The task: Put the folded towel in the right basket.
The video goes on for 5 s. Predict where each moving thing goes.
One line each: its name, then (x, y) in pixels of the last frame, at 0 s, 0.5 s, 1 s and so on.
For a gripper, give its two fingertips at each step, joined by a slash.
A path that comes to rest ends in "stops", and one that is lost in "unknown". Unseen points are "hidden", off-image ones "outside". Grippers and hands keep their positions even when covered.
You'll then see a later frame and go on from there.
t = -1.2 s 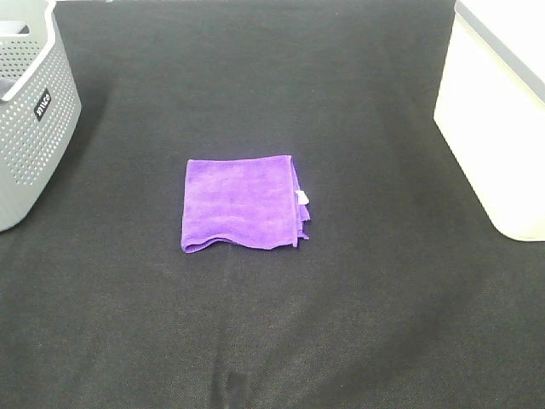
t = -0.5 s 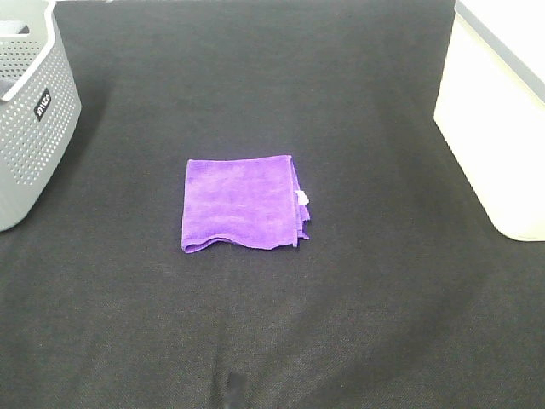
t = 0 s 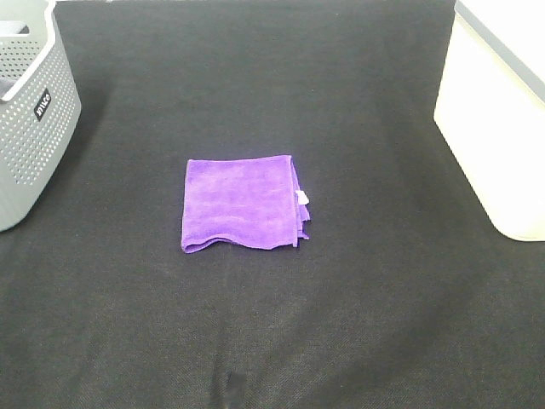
black robot gripper: outside outside outside outside outside outside outside (353, 49)/(440, 86) (248, 135)/(315, 157) (264, 168)/(322, 185) (273, 183)/(323, 200)

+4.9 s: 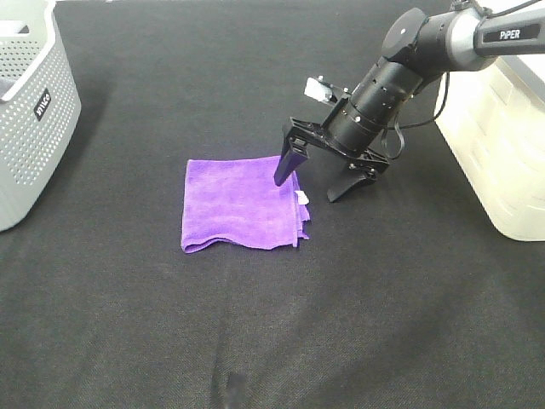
folded purple towel: (244, 203) (241, 204) (233, 207) (311, 68) hidden hidden hidden hidden hidden hidden hidden
black robot gripper: (278, 185)/(330, 200) (258, 185)/(297, 201) (239, 202)/(252, 202) outside outside outside outside outside outside outside outside

